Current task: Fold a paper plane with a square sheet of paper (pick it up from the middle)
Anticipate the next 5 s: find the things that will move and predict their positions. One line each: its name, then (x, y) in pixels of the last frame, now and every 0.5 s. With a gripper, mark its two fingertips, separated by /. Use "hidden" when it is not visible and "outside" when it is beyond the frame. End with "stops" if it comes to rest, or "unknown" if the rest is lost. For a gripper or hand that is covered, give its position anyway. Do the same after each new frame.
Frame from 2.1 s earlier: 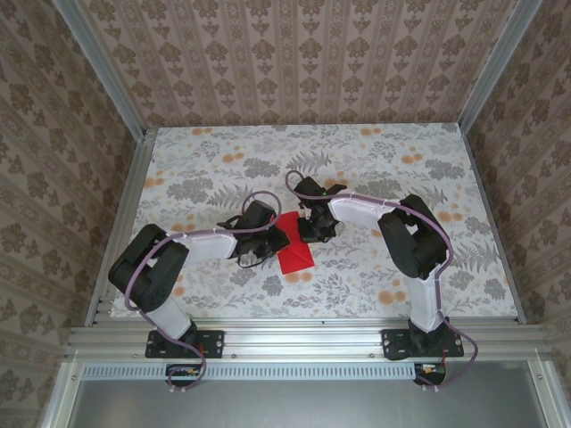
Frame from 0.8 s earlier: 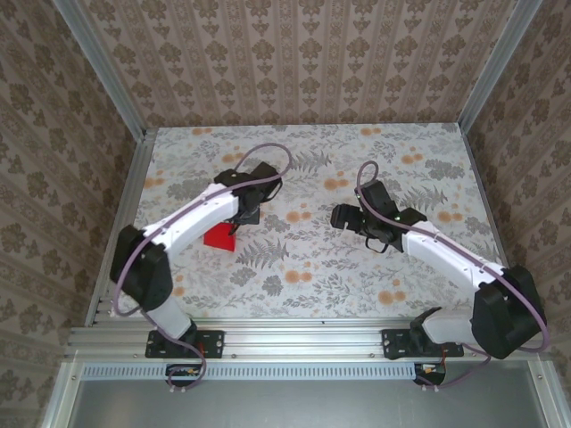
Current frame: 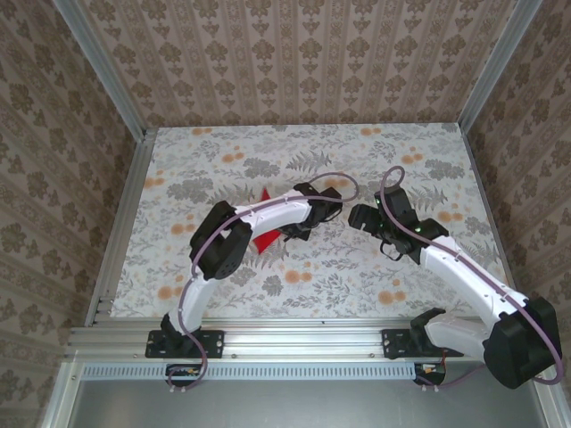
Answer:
red paper sheet: (268, 224) (279, 227) (282, 228) (284, 228) (286, 229) (289, 229) (290, 229) (290, 229) (291, 232) (291, 235) (291, 237)
robot's left gripper: (280, 228)/(282, 229) (297, 225)/(313, 229) (258, 227)/(278, 222) (257, 245)/(274, 239) (264, 251)/(279, 247) (272, 248)/(284, 245) (277, 240)/(282, 238) (276, 242)/(280, 241) (275, 243)/(279, 242) (277, 234)/(281, 232) (276, 237)/(279, 236)
robot's right gripper: (356, 215)/(383, 225) (356, 219)/(382, 229) (317, 234)/(342, 242) (302, 236)/(325, 243) (301, 236)/(324, 244) (301, 238)/(322, 245) (301, 244)/(318, 250) (301, 249)/(312, 255) (302, 249)/(304, 251) (307, 256)/(308, 256) (306, 254)/(310, 256)

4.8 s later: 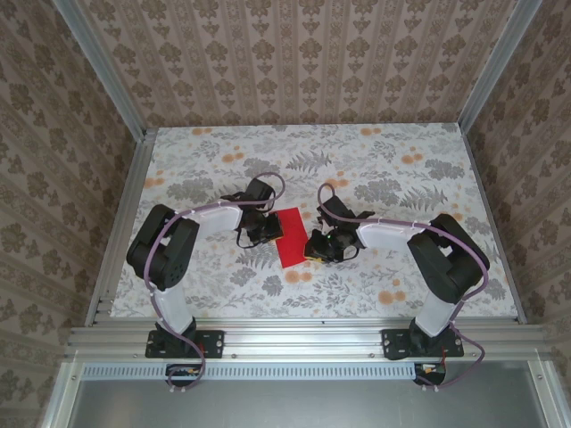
robot's right gripper: (306, 256)/(310, 258) (306, 253)/(307, 253) (292, 245)/(293, 245) (291, 245)/(292, 246) (291, 246)/(292, 246) (286, 244)/(288, 244) (285, 243)/(286, 243) stops

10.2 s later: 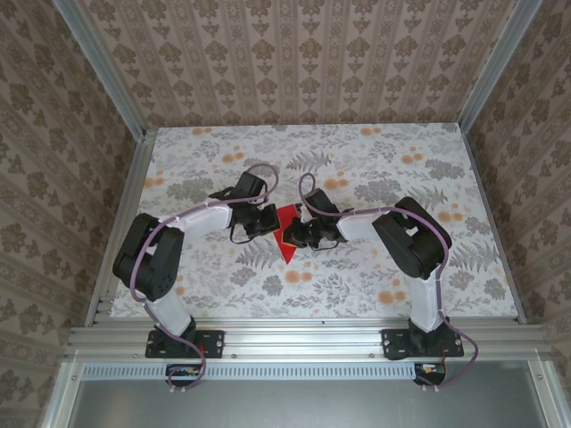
robot's left gripper: (277, 228)/(277, 228) (277, 239)/(278, 239) stops
robot's right gripper: (283, 241)/(283, 242) (283, 241)/(283, 242) (284, 241)/(284, 241) (284, 241)/(284, 241) (284, 240)/(285, 240) (286, 240)/(286, 240) (287, 251)/(287, 252) (287, 253)/(287, 253) (287, 255)/(288, 255) (284, 260)/(285, 260) (284, 259)/(284, 259)

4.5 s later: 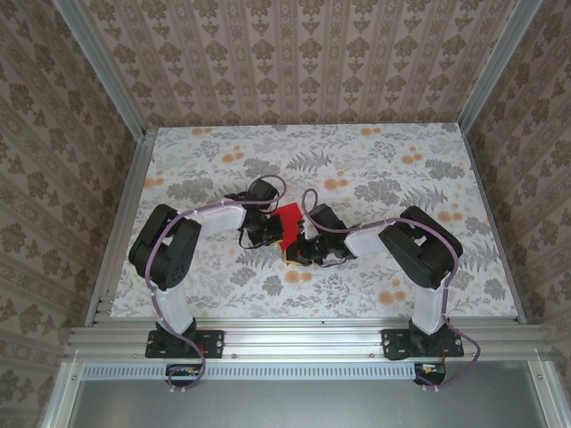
robot's left gripper: (278, 241)/(278, 241) (278, 241)/(278, 241) (278, 241)/(278, 241) (278, 241)/(278, 241) (276, 240)/(278, 240) (282, 251)/(287, 249) (290, 251)/(291, 251) stops
robot's right gripper: (284, 260)/(285, 260) (284, 259)/(284, 259) (290, 234)/(293, 235) (292, 239)/(295, 240) (294, 240)/(297, 241) (296, 240)/(298, 241) (295, 239)/(298, 241) (293, 233)/(295, 235) (294, 238)/(294, 238) (299, 231)/(300, 231) (305, 220)/(305, 220)

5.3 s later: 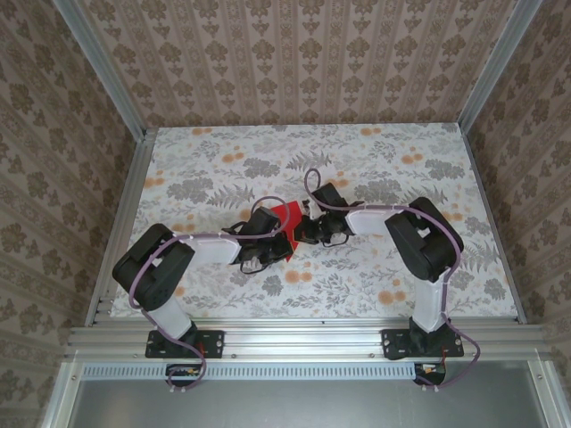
robot's left gripper: (289, 254)/(289, 254) (289, 257)/(289, 257) (284, 272)/(285, 271) (288, 254)/(288, 254) (280, 264)/(281, 264) (272, 243)/(282, 239) (281, 236)/(287, 234) (289, 231)/(289, 231) (286, 231)/(286, 231) (282, 232)/(282, 232) (280, 234)/(281, 234)
robot's right gripper: (295, 239)/(295, 239) (295, 239)/(295, 239) (295, 239)/(295, 239) (295, 239)/(295, 239) (295, 238)/(296, 238) (305, 219)/(319, 225) (305, 229)/(316, 234) (304, 228)/(314, 233) (297, 224)/(304, 228) (296, 226)/(301, 229) (297, 230)/(299, 231)

